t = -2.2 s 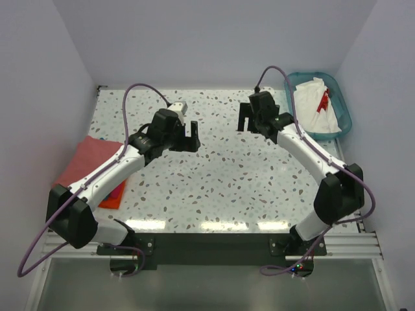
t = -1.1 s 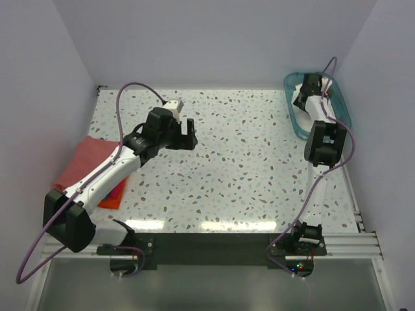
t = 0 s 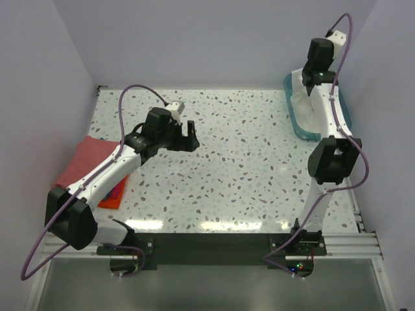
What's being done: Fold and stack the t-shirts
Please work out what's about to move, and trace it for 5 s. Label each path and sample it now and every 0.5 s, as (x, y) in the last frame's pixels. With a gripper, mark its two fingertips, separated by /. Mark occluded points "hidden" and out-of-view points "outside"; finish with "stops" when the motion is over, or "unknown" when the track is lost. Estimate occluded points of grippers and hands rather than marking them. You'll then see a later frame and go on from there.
white t-shirt with red print: (312, 104) (283, 82) (221, 99) (219, 134) (227, 157) (227, 157) (226, 155) (229, 154) (232, 154) (233, 154) (222, 146)
robot's left gripper: (179, 142)/(198, 144) (177, 141)/(197, 143) (172, 139)/(193, 141) (164, 156)/(183, 154) (163, 175)/(180, 168) (157, 169)/(174, 161) (157, 165)/(173, 157) (160, 158)/(177, 151) (174, 161)/(189, 156) (180, 165)/(190, 163) (185, 155)/(185, 155)
robot's right gripper: (317, 67)/(317, 67) (291, 22)/(291, 22) (248, 17)/(248, 17) (267, 99)/(279, 103) (232, 136)/(245, 137) (212, 138)/(226, 136) (222, 138)/(222, 138) (271, 133)/(271, 133) (282, 168)/(282, 168) (282, 164)/(282, 164) (280, 147)/(280, 147)

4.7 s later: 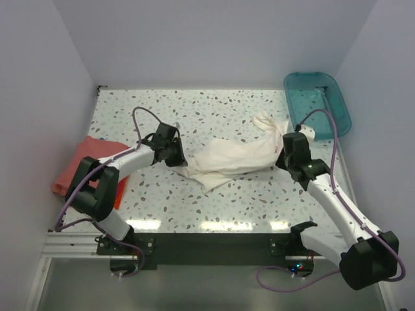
white t-shirt with red print: (233, 153) (212, 139) (202, 91) (210, 88) (209, 135) stops
robot's left gripper: (186, 164)/(186, 164) (164, 124)/(164, 124) (138, 37)/(138, 37) (132, 57)/(132, 57) (156, 183)/(166, 177) (137, 176)/(146, 168) (133, 179)/(143, 171) (139, 174)/(148, 166) (142, 168)/(147, 163) (142, 166)/(146, 163) (141, 164)/(141, 164)
robot's right gripper: (281, 159)/(281, 159) (278, 113)/(278, 113) (276, 37)/(276, 37) (291, 62)/(291, 62) (276, 163)/(283, 170) (244, 141)/(256, 143) (232, 132)/(243, 134) (237, 134)/(238, 135) (238, 131)/(238, 131) (242, 129)/(242, 129) (251, 133)/(251, 133)

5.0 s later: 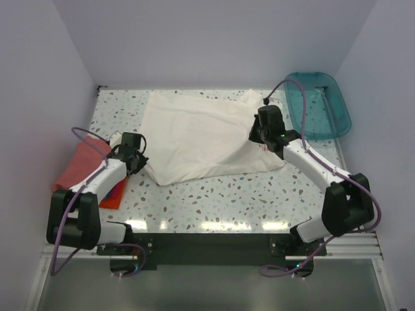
white t-shirt with red print: (207, 137) (207, 139) (213, 147) stops
robot's left gripper: (141, 164)/(141, 164) (136, 179)/(136, 179) (139, 187)/(139, 187) (139, 188)/(139, 188) (141, 186)/(141, 186) stops
robot's right gripper: (251, 133)/(251, 133) (268, 170)/(268, 170) (260, 200)/(268, 203) (261, 189)/(272, 193) (259, 186)/(267, 189) (255, 184)/(262, 186) (257, 186)/(257, 186) (251, 188)/(251, 188) (254, 184)/(260, 185) stops

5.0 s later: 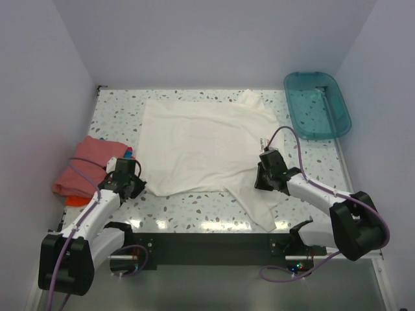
white t-shirt with red print: (214, 150) (214, 150) (214, 150) (214, 150) (214, 150) (214, 150) (214, 150) (214, 149) (213, 145) (213, 138) (213, 133)
robot's left gripper: (142, 187)/(142, 187) (143, 187)/(143, 187) (143, 187)/(143, 187) (143, 187)/(143, 187) (143, 188)/(143, 188) (143, 188)/(143, 188) (143, 188)/(143, 188) (143, 187)/(143, 187) (143, 171)/(143, 171) (142, 148)/(142, 148) (143, 139)/(143, 139)
robot's right gripper: (255, 185)/(258, 186) (255, 185)/(255, 185) (243, 198)/(243, 198) (257, 187)/(264, 188) (253, 186)/(259, 187) (256, 184)/(257, 184) (254, 191)/(260, 191) (258, 190)/(258, 190) (256, 159)/(256, 159) (246, 127)/(246, 127) (247, 111)/(247, 111)

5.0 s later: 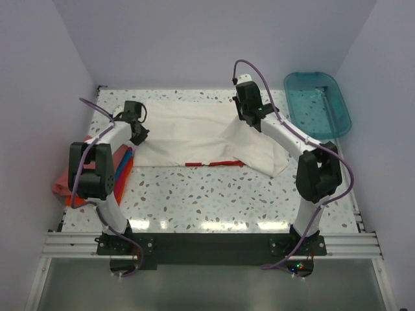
white t-shirt with red print: (213, 133) (213, 133) (213, 133) (213, 133) (214, 136) (216, 138) (216, 145) stops
robot's left gripper: (143, 140)/(143, 140) (137, 145)/(148, 134) (131, 175)/(141, 163) (133, 172)/(141, 162) (138, 165)/(138, 165) (138, 165)/(138, 165) (131, 182)/(141, 171) (138, 154)/(147, 147) (142, 153)/(149, 147) (146, 157)/(150, 153) (148, 156)/(148, 156)
robot's right gripper: (247, 110)/(247, 110) (246, 117)/(264, 115) (269, 162)/(283, 165) (265, 165)/(270, 167) (280, 163)/(280, 163) (290, 169)/(290, 169) (286, 172)/(299, 183) (261, 138)/(274, 142) stops

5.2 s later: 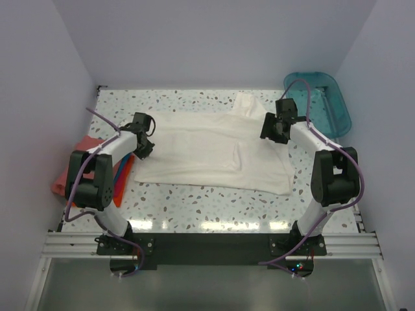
robot's left gripper: (147, 155)/(147, 155) (140, 153)/(140, 153) (142, 154)/(142, 154) (142, 153)/(142, 153) (142, 153)/(142, 153) (141, 151)/(141, 151) (137, 150)/(137, 149) (140, 148)/(151, 139) (151, 170)/(158, 165) (151, 171)/(157, 166) (151, 169)/(154, 166)
robot's right gripper: (263, 137)/(275, 141) (263, 138)/(276, 141) (263, 142)/(271, 144) (264, 143)/(264, 143) (269, 134)/(269, 134) (276, 126)/(276, 126) (275, 132)/(275, 132) (267, 136)/(283, 141) (267, 162)/(280, 169) (266, 177)/(278, 187) (281, 183)/(281, 183)

